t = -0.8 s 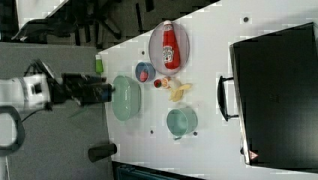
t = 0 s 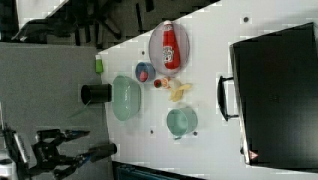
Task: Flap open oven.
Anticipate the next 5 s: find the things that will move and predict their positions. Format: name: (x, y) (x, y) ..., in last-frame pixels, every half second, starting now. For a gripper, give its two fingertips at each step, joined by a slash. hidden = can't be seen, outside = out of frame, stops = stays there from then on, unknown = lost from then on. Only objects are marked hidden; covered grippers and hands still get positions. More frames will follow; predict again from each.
oven door with black handle: (233, 97) (233, 97) (233, 97) (233, 97) (233, 97) (233, 97) (233, 97) (232, 97) (227, 97) (224, 97) (225, 96)
robot gripper: (98, 152)/(90, 133) (119, 145)/(114, 136) (145, 134)/(142, 129) (177, 118)/(172, 115) (205, 104)/(200, 103) (218, 101)/(211, 101) (231, 99)/(223, 99) (235, 97)/(227, 98) (222, 98)/(217, 98) (213, 98)/(210, 98) (215, 99)/(212, 99)

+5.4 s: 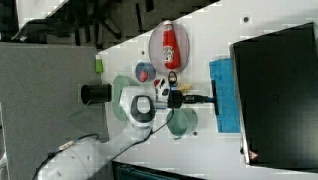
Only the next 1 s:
robot gripper: (217, 100)/(214, 100) (172, 104)/(169, 102) (127, 109)/(124, 104)

